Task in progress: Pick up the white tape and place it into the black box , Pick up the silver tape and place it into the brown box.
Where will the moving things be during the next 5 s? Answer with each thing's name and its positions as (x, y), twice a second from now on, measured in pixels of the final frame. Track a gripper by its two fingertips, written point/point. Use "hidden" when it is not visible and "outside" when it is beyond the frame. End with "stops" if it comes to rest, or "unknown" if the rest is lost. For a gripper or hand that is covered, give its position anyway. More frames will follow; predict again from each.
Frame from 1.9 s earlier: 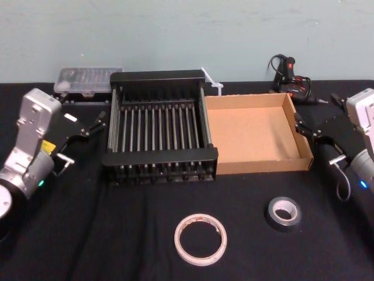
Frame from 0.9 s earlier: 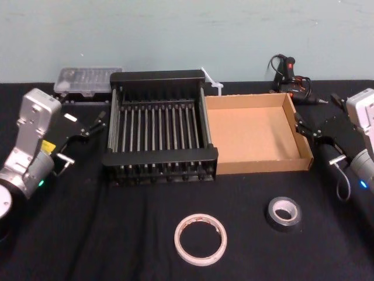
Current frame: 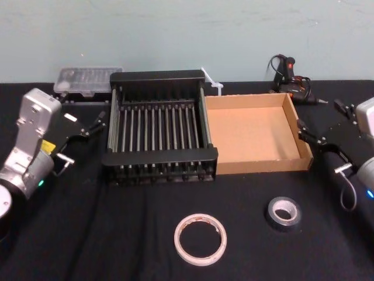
robot's right gripper: (300, 120)/(335, 103) (299, 130)/(334, 114) (297, 147)/(331, 129) (300, 164)/(334, 147) (299, 184)/(331, 168) (292, 200)/(322, 182) (288, 204)/(318, 187) (282, 205)/(311, 188) (279, 205)/(308, 188) (280, 204)/(308, 188) (286, 200)/(302, 191)

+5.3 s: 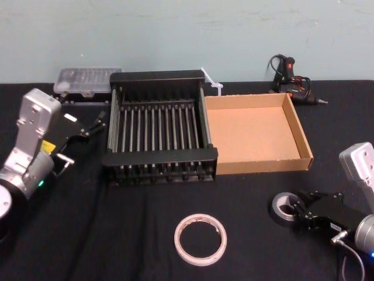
silver tape roll: (287, 209) (286, 208) (285, 207) (283, 190) (280, 173) (273, 158) (266, 143) (259, 133) (256, 126) (253, 122) (252, 121)
robot's right gripper: (291, 198)/(299, 194) (293, 197)/(298, 195) (292, 193)/(296, 191) (292, 180)/(296, 178) (290, 163)/(294, 161) (285, 146)/(290, 145) (278, 133)/(282, 132) (270, 122)/(275, 120) (267, 116)/(272, 114) (265, 112)/(270, 111) (264, 110)/(268, 109)

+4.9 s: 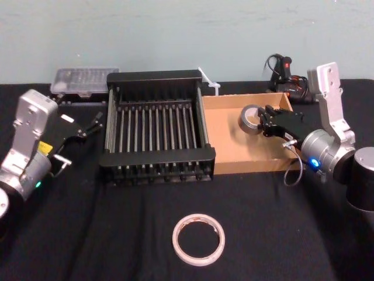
silver tape roll: (252, 120) (253, 126) (253, 131) stops
robot's right gripper: (264, 110)/(268, 109) (264, 110)/(268, 109) (263, 110)/(269, 109) (255, 112)/(275, 106) (252, 113)/(281, 105) (253, 115)/(283, 107) (258, 124)/(288, 114) (261, 138)/(291, 125) (255, 158)/(284, 144) (238, 182)/(265, 163) (226, 198)/(251, 175)

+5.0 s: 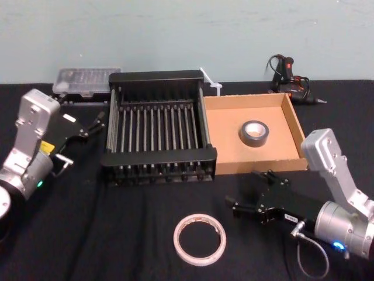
white tape roll: (200, 239) (200, 239) (200, 239) (200, 239) (200, 239) (200, 239) (200, 239) (200, 239) (200, 238) (201, 235) (203, 232)
robot's right gripper: (226, 198)/(251, 175) (212, 207)/(236, 181) (201, 212)/(224, 185) (196, 216)/(218, 189) (195, 219)/(217, 192) (196, 221)/(218, 194) (198, 222)/(219, 195) (199, 222)/(220, 195) (199, 222)/(220, 195) (202, 216)/(215, 199) (209, 210)/(212, 206)

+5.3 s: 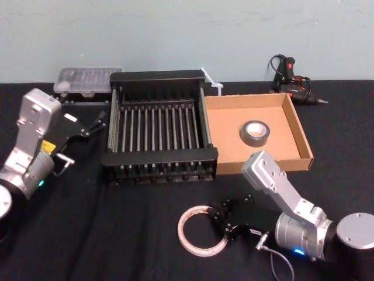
white tape roll: (203, 231) (203, 230) (202, 224) (201, 209) (199, 190) (207, 167) (212, 157) (207, 145) (199, 134) (190, 122) (185, 111)
robot's right gripper: (210, 210)/(212, 207) (210, 209)/(212, 206) (209, 203)/(212, 199) (209, 187)/(212, 184) (212, 168)/(215, 165) (223, 148)/(226, 146) (228, 139)/(231, 137) (225, 128)/(228, 126) (217, 118)/(220, 116) (207, 106)/(210, 105) (200, 95)/(203, 94)

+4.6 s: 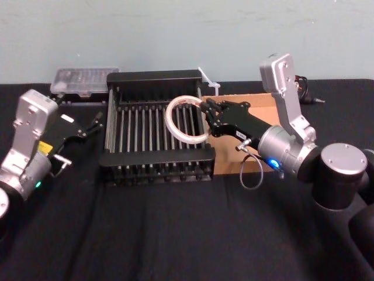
white tape roll: (188, 119) (185, 109) (180, 107) (177, 106) (180, 128) (178, 134) stops
robot's right gripper: (206, 104)/(209, 102) (199, 94)/(202, 92) (193, 92)/(196, 90) (188, 91)/(191, 89) (185, 92)/(193, 87) (179, 95)/(199, 84) (183, 97)/(211, 82) (200, 99)/(230, 83) (226, 101)/(258, 89) (248, 110)/(282, 102) (259, 124)/(294, 116)

